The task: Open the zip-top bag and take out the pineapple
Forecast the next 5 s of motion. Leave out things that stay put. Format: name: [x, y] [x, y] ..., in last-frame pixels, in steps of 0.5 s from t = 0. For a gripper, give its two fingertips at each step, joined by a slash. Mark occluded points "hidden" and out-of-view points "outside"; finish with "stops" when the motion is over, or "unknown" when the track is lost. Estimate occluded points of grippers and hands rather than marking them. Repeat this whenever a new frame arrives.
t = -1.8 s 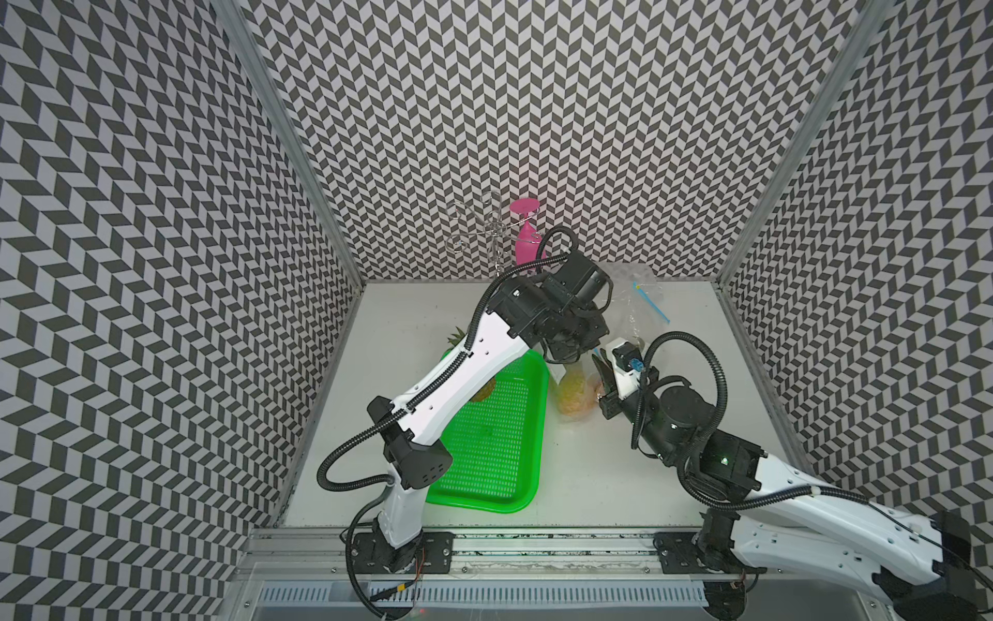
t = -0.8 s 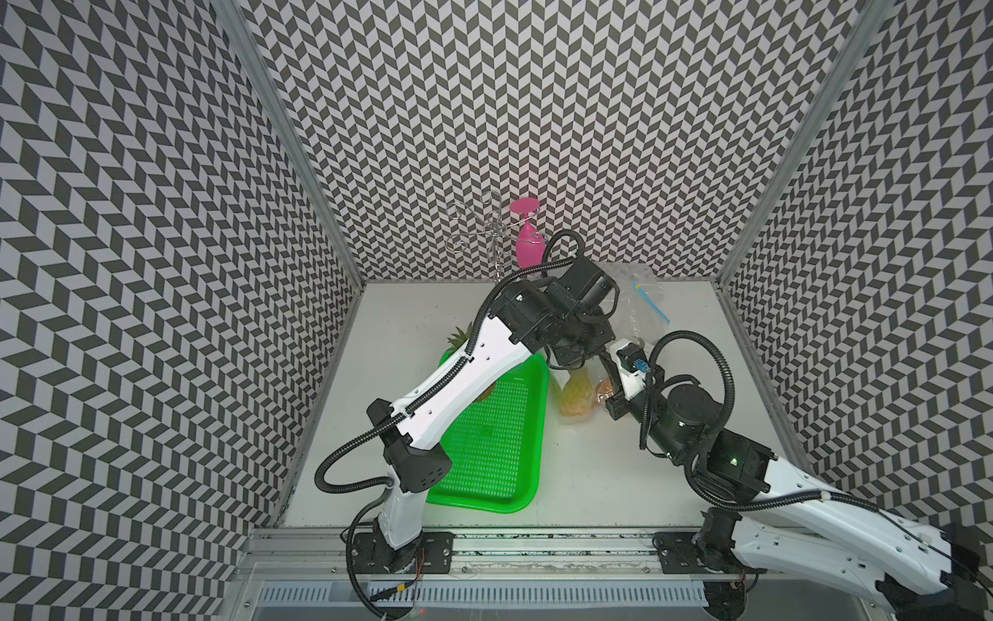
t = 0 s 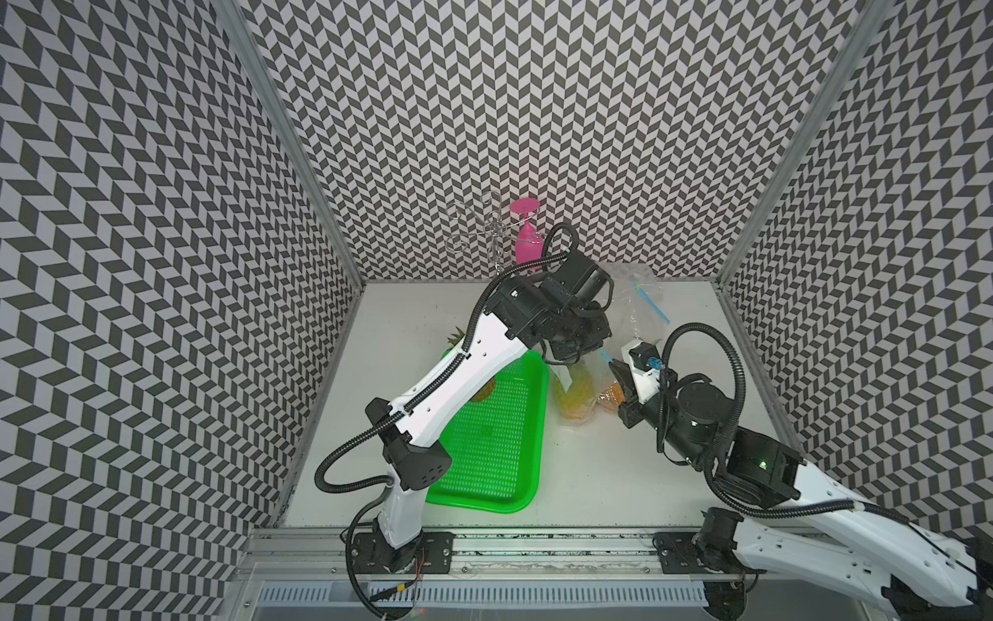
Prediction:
clear zip-top bag: [585, 379] [585, 375] [585, 371] [584, 366] [583, 364] [583, 361] [586, 350] [589, 355] [582, 357] [575, 357] [572, 360]
robot's left gripper: [596, 340]/[599, 339] [586, 325]/[588, 324] [573, 310]/[575, 309] [559, 291]/[562, 290] [561, 282]/[564, 282] [559, 279]/[562, 278] [549, 280]/[551, 279] [556, 284]/[558, 283] [557, 286]/[559, 285] [542, 284]/[543, 283] [543, 298]/[544, 297]
robot's right gripper: [612, 363]/[612, 363] [613, 371]/[613, 371] [618, 376]/[619, 376] [620, 382]/[621, 381] [622, 384]/[623, 383] [623, 386]/[623, 386] [614, 388]/[630, 378] [620, 376]/[647, 364] [626, 369]/[627, 368] [610, 383]/[611, 383] [599, 395]/[599, 394]

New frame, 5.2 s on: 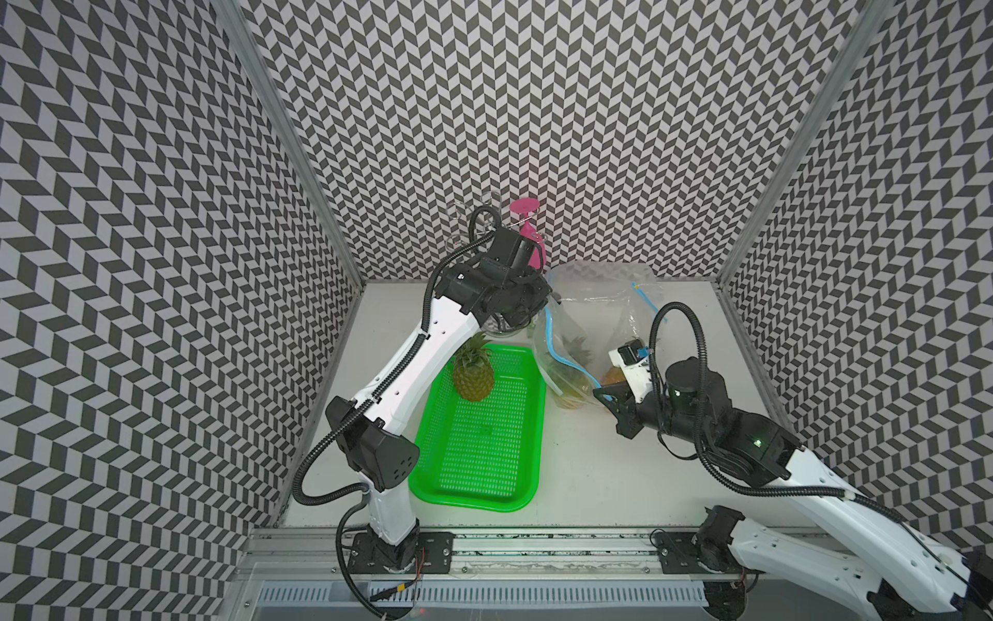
clear zip-top bag: [571, 362] [576, 365] [569, 369] [573, 369] [575, 372] [578, 372] [582, 375] [585, 378] [583, 381] stops
small pineapple: [571, 379] [576, 388] [574, 391] [574, 396] stops
robot's left gripper: [545, 302]/[547, 301] [542, 294]/[544, 293] [544, 303]/[545, 302] [547, 302]/[549, 300] [551, 303]/[553, 301] [550, 308]/[552, 306] [541, 331]/[560, 311] [560, 320]/[565, 316] [568, 319]/[570, 318] [569, 321]/[570, 320] [560, 333]/[561, 332]
robot's right gripper: [594, 391]/[595, 391] [615, 383]/[615, 383] [596, 396]/[596, 396] [594, 378]/[606, 368] [581, 366]/[582, 365] [588, 357]/[589, 356] [591, 367]/[592, 366] [590, 371]/[591, 371] [591, 374]/[592, 374] [592, 365]/[592, 365] [593, 373]/[593, 373]

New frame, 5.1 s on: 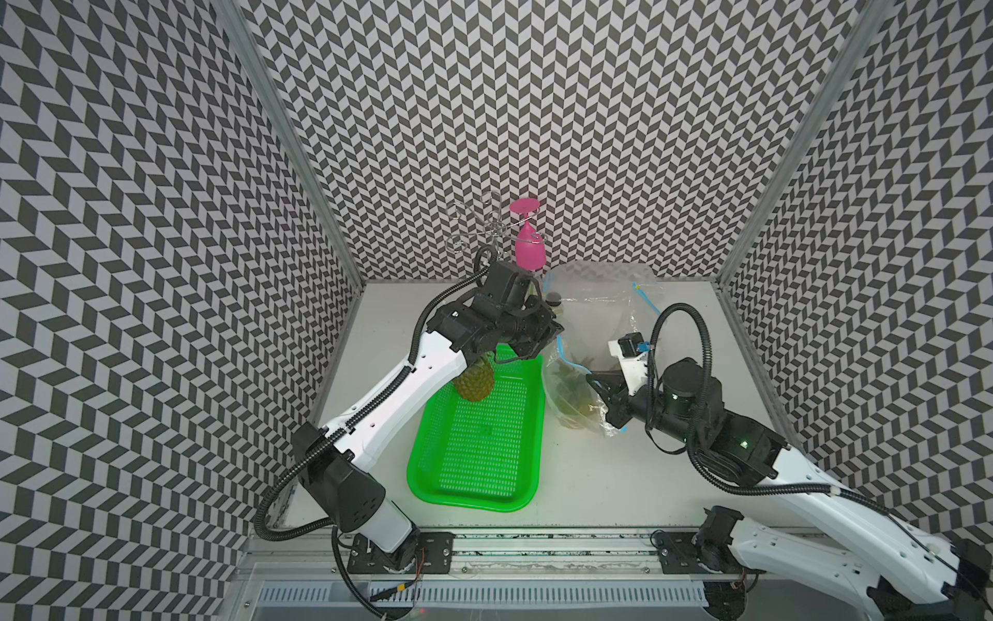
robot's left gripper: [562, 332]/[563, 330] [562, 330]/[572, 316] [557, 304]/[572, 290] [554, 307]/[558, 303] [553, 303]/[554, 302] [546, 305]/[556, 295] [551, 304]/[558, 298] [557, 304]/[558, 304] stops
robot's right gripper: [587, 377]/[587, 376] [588, 373]/[588, 373] [594, 375]/[595, 374] [594, 375]/[595, 374] [594, 375]/[595, 375] [591, 372]/[591, 372] [592, 373]/[592, 372] [593, 372]/[593, 372] [582, 365]/[597, 350] [566, 330]/[581, 319] [557, 324]/[572, 313]

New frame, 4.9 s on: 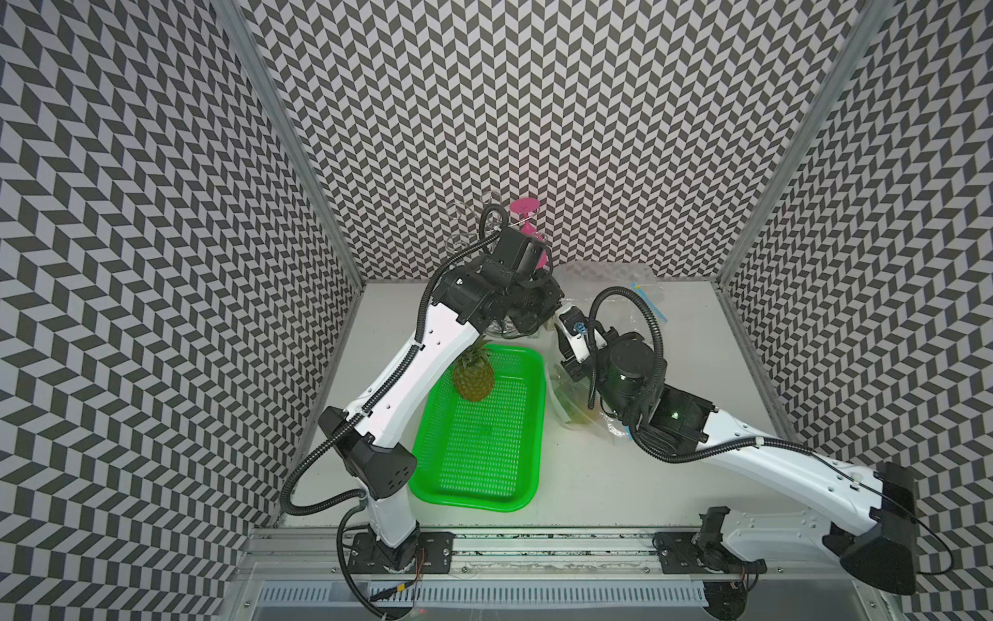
robot's left gripper: [561, 306]/[561, 306] [562, 308]/[563, 307] [561, 304]/[562, 304] [554, 294]/[556, 292] [566, 319]/[577, 309] [574, 320]/[579, 316] [575, 316]/[575, 315] [560, 306]/[560, 305] stops
robot's right gripper: [557, 324]/[573, 313] [559, 319]/[565, 314] [566, 313]/[567, 312] [578, 324]/[579, 323] [573, 327]/[574, 326] [573, 326]/[574, 325] [573, 325]/[575, 324] [576, 337]/[577, 336] [577, 358]/[578, 356] [590, 379]/[591, 378] [597, 370]/[598, 369]

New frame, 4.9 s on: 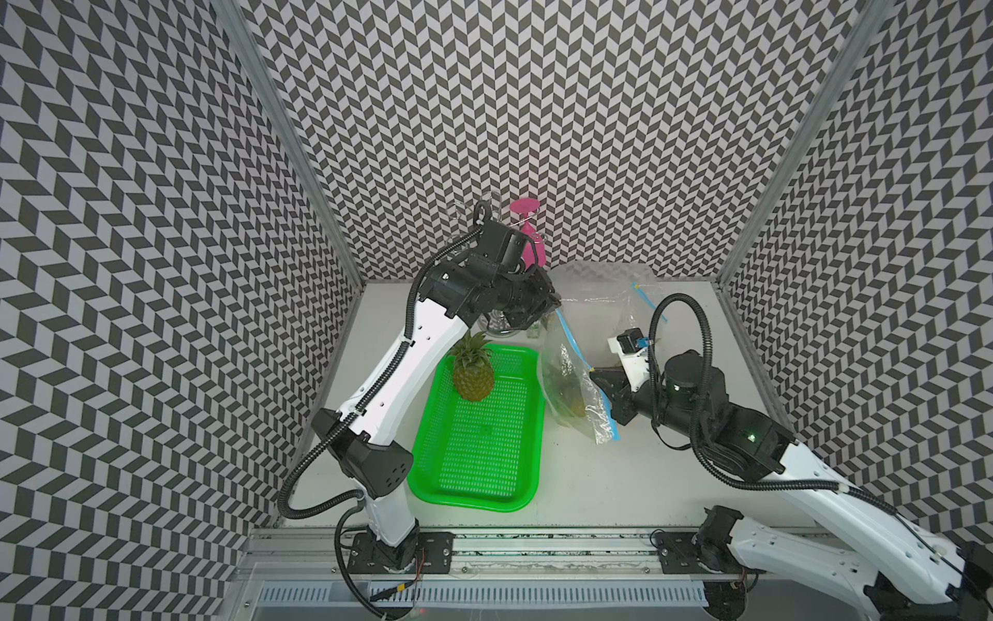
robot's left gripper: [558, 303]/[559, 303] [559, 304]/[560, 304] [558, 306]/[559, 306] [554, 304]/[555, 304] [553, 312]/[571, 295] [582, 349]/[601, 338] [590, 346]/[608, 338] [577, 352]/[591, 345] [578, 353]/[597, 332] [593, 345]/[600, 338] [583, 338]/[589, 333]
robot's right gripper: [592, 373]/[593, 372] [596, 370]/[597, 369] [591, 374]/[600, 368] [598, 389]/[608, 382] [592, 378]/[593, 378] [590, 370]/[590, 369] [602, 364]/[603, 363] [614, 357]/[615, 356] [601, 347]/[601, 346] stops

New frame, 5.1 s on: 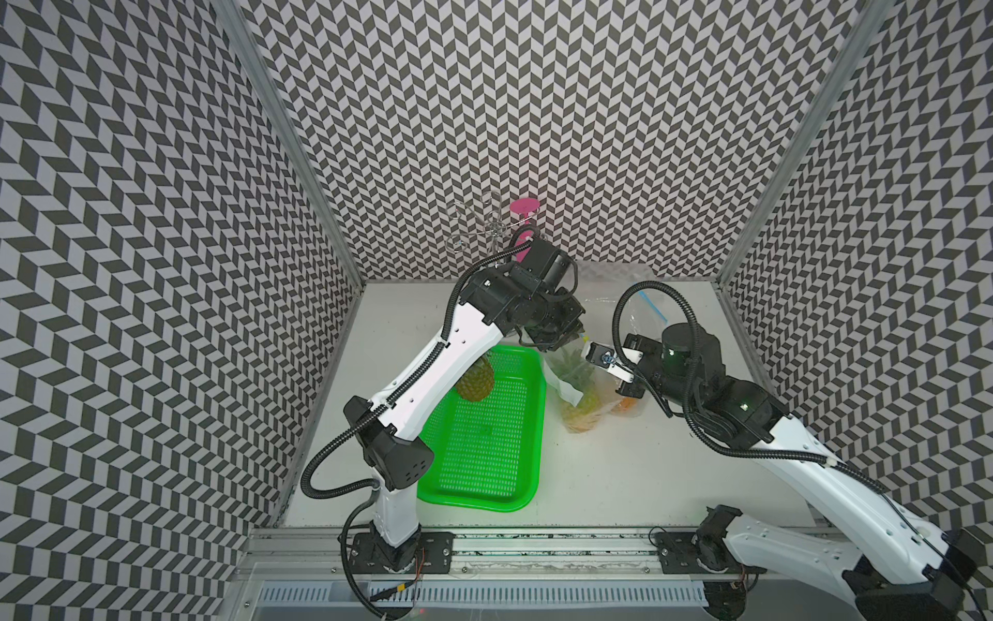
small pineapple: [577, 396] [577, 397] [577, 397] [576, 401] [576, 403] [578, 404] [580, 404] [583, 407] [588, 413] [593, 422] [586, 413]
robot's left gripper: [581, 336]/[585, 331] [585, 340]/[591, 335] [586, 340]/[588, 338] [582, 345]/[585, 343] [587, 347]/[589, 345] [591, 343]/[593, 341] [597, 338]/[600, 336] [595, 329]/[598, 327] [570, 302]/[572, 301] [566, 299]/[568, 297] [546, 303]/[548, 301]
robot's right gripper: [596, 350]/[596, 349] [595, 346]/[595, 345] [593, 346]/[594, 345] [585, 356]/[585, 355] [587, 362]/[588, 362] [591, 363]/[592, 362] [598, 361]/[599, 360] [602, 360]/[603, 359] [606, 366]/[606, 365] [611, 372]/[611, 371] [603, 380]/[604, 379]

